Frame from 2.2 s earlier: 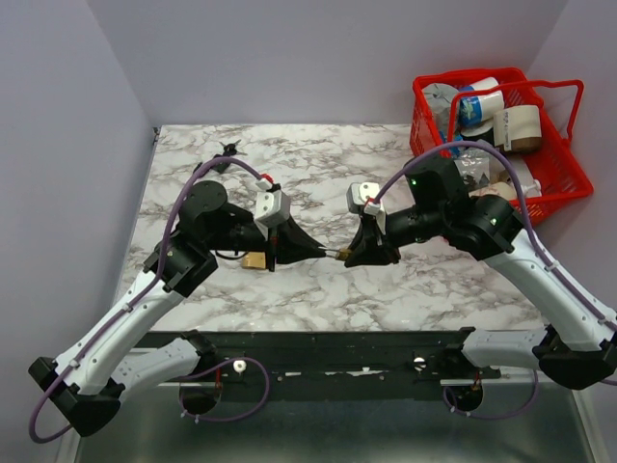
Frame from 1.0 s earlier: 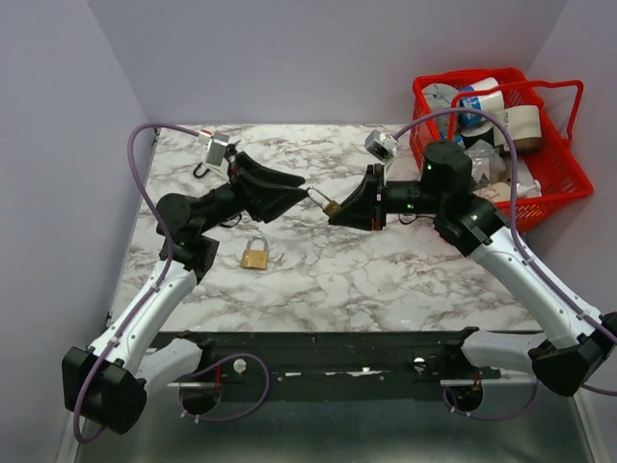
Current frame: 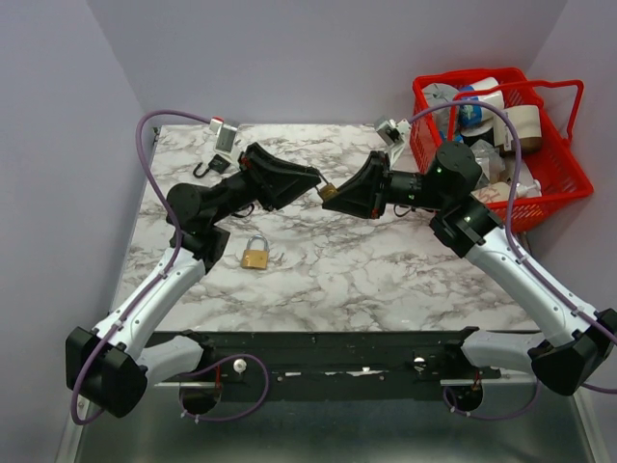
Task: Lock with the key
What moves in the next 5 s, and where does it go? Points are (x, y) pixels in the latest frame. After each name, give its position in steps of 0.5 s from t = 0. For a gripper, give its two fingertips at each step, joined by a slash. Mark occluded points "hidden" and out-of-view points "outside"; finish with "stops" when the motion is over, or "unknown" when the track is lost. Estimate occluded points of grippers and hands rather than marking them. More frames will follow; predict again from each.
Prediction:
small brass padlock: (324, 186) (324, 191) (320, 200) (320, 206) (321, 207) (321, 206) (321, 204) (317, 212) (307, 234) (298, 257) (301, 266)
small silver key: hidden hidden (327, 216) (328, 219) (328, 221) (328, 220) (328, 218) (330, 220) (334, 227) (339, 234) (331, 247)
robot's left gripper: (319, 170)/(320, 176) (322, 170)/(322, 170) (316, 179)/(316, 179) (321, 186)/(321, 186) (322, 186)/(322, 186) (322, 184)/(322, 184) (320, 182)/(320, 182) (318, 176)/(318, 176) (308, 168)/(308, 168) (304, 242)/(304, 242) (308, 253)/(308, 253)
robot's right gripper: (323, 202)/(323, 199) (322, 209)/(322, 199) (336, 226)/(337, 216) (331, 221)/(331, 215) (330, 220)/(330, 219) (329, 220)/(329, 218) (329, 219)/(328, 218) (328, 217)/(328, 217) (340, 233)/(340, 233) (341, 235)/(341, 235) (331, 248)/(331, 248)

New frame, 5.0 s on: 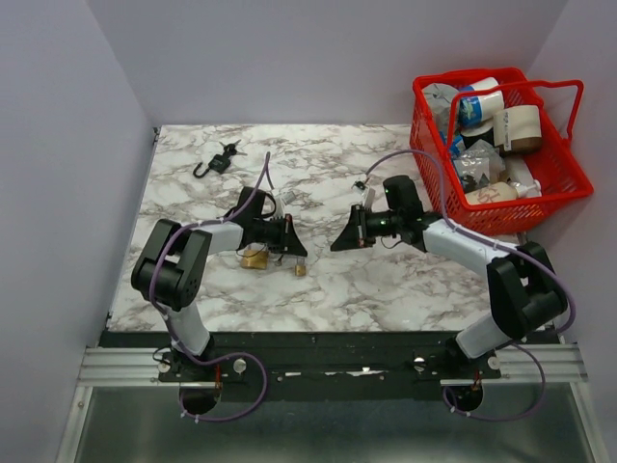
small silver key: (331, 247) (322, 257) (322, 259) (317, 258) stops
black-headed keys: (231, 150) (231, 150) (231, 150) (231, 150) (231, 150) (231, 150) (231, 150) (231, 150) (232, 150) (232, 150) (238, 161)
robot's left gripper: (308, 253)/(308, 253) (310, 246)/(310, 246) (302, 238)/(313, 239) (289, 204)/(308, 208) (261, 196)/(282, 196) (190, 157)/(216, 158) (186, 156)/(210, 161) (191, 162)/(213, 169) (207, 163)/(226, 171) (212, 162)/(224, 168) (225, 166)/(235, 173)
robot's right gripper: (331, 248)/(331, 248) (325, 259)/(325, 259) (324, 263)/(324, 263) (318, 262)/(318, 262) (313, 263)/(318, 266) (309, 254)/(331, 262) (312, 248)/(333, 247) (318, 247)/(339, 246) (318, 248)/(339, 247) (318, 246)/(339, 246) (325, 237)/(342, 226)

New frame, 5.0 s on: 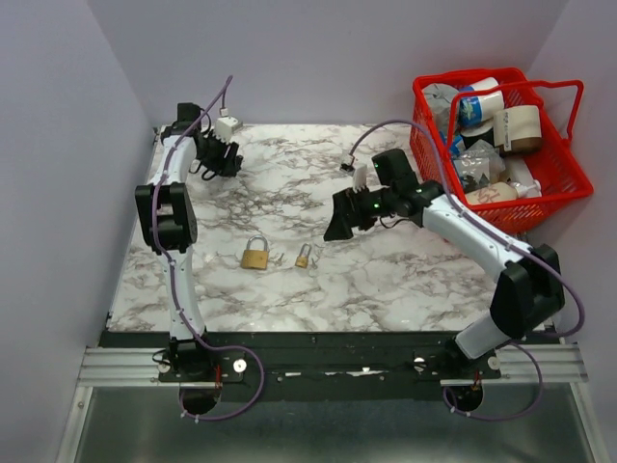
black padlock: (222, 168) (245, 171) (259, 190) (288, 203) (304, 197) (307, 190) (308, 188) (308, 188) (305, 186) (326, 192) (332, 227)
black-headed keys: (238, 161) (271, 162) hidden (305, 231) (323, 218) (333, 222) (334, 223) (337, 224) (338, 218) (354, 216) hidden
robot's left gripper: (225, 166)/(235, 173) (253, 156)/(259, 174) (292, 196)/(286, 217) (299, 209)/(286, 221) (318, 201)/(306, 213) (323, 192)/(313, 207) (324, 191)/(315, 206) (325, 191)/(316, 206) (323, 188)/(316, 205) (300, 181)/(298, 216) (311, 210)/(303, 246)
robot's right gripper: (325, 237)/(342, 226) (343, 222)/(356, 201) (346, 228)/(352, 208) (341, 229)/(345, 213) (319, 227)/(325, 209) (307, 217)/(312, 205) (307, 219)/(311, 212) (307, 219)/(312, 208) (308, 211)/(311, 205) (326, 217)/(327, 210) (338, 251)/(335, 244)

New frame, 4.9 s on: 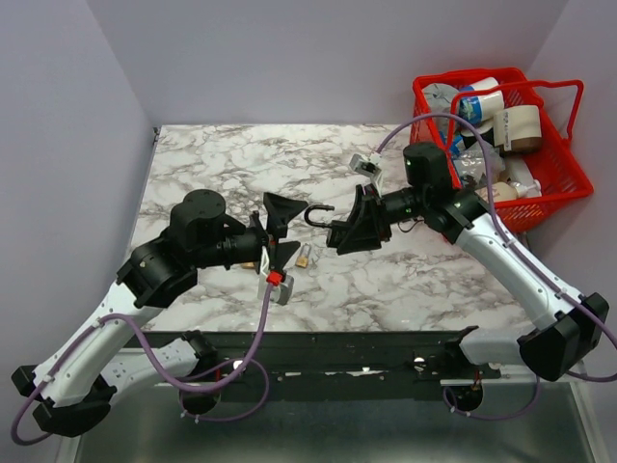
black padlock: (332, 226) (333, 236) (342, 229) (341, 231) (343, 227) (352, 225) (355, 226) (357, 223) (356, 221) (359, 221) (348, 222)
black-headed keys: hidden (371, 254) hidden hidden (374, 239) hidden (384, 240) (385, 237) hidden hidden (367, 245)
robot's left gripper: (309, 208)/(302, 244) (321, 224)/(312, 243) (326, 235)/(325, 244) (317, 214)/(317, 247) (320, 224)/(320, 224) (333, 233)/(333, 233) (336, 235)/(336, 236) (340, 234)/(340, 235) (344, 232)/(344, 232) (352, 229)/(352, 230) (346, 217)/(346, 217)
robot's right gripper: (338, 249)/(335, 241) (341, 259)/(337, 251) (345, 243)/(343, 230) (347, 246)/(344, 233) (345, 240)/(341, 228) (353, 238)/(352, 223) (354, 235)/(353, 219) (354, 231)/(353, 216) (349, 231)/(348, 216) (345, 233)/(343, 218) (336, 239)/(336, 226)

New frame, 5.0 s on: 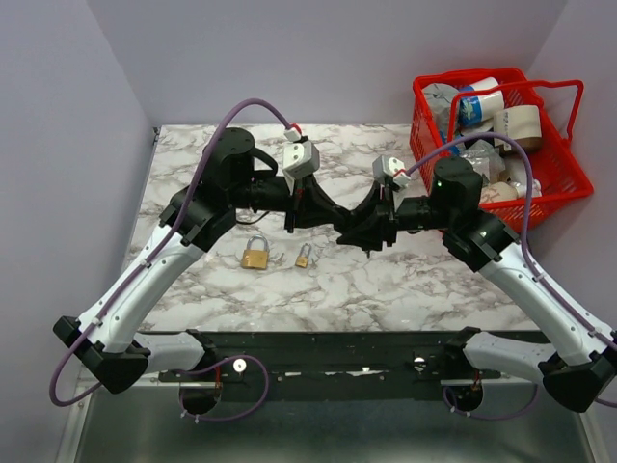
black padlock: (348, 222) (345, 215) (347, 188) (345, 181) (342, 182) (337, 182) (335, 181) (335, 183) (335, 184) (339, 187) (330, 165)
black-headed keys: (367, 245) (367, 242) (364, 227) (355, 222) (357, 225) (354, 225) (349, 218) (350, 220) (349, 222) (349, 223) (349, 235)
robot's left gripper: (346, 217)/(346, 217) (338, 181)/(342, 196) (322, 165)/(327, 174) (343, 168)/(344, 170) (349, 166)/(349, 167) (337, 163)/(337, 164) (335, 162)/(335, 162) (335, 164)/(335, 165) (335, 164)/(335, 165) (339, 166)/(339, 166) (341, 169)/(341, 169)
robot's right gripper: (336, 239)/(336, 226) (335, 232)/(336, 221) (335, 204)/(336, 198) (332, 199)/(332, 194) (332, 200)/(331, 195) (341, 218)/(343, 205) (345, 222)/(347, 208) (345, 210)/(346, 203) (344, 209)/(344, 209) (346, 214)/(346, 214) (349, 218)/(349, 218)

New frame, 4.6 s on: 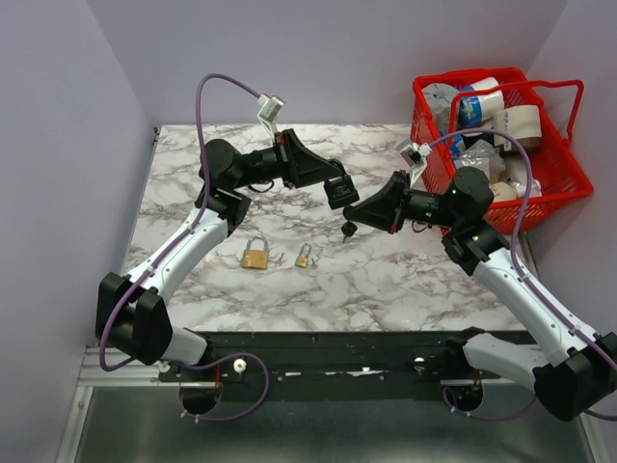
black padlock: (339, 187) (328, 159) (318, 143) (319, 186) (337, 250) (343, 261) (341, 254) stops
black-headed keys: (349, 224) (350, 238) (352, 249) (361, 248) (367, 257) (367, 262) (366, 265) (366, 265) (366, 260) (365, 248) (363, 255)
robot's left gripper: (339, 165)/(339, 166) (341, 171)/(341, 171) (311, 109)/(311, 109) (317, 175)/(317, 175) (345, 248)/(345, 248) (347, 249)/(348, 249) (343, 242)/(345, 241) (338, 244)/(343, 244) (334, 226)/(351, 230) (324, 192)/(343, 198) (310, 198)/(329, 201)
robot's right gripper: (347, 214)/(347, 214) (350, 219)/(350, 219) (348, 241)/(348, 241) (364, 240)/(364, 240) (369, 250)/(369, 250) (366, 258)/(366, 258) (366, 261)/(366, 261) (366, 262)/(366, 262) (367, 256)/(367, 256) (365, 242)/(365, 242) (364, 254)/(364, 254)

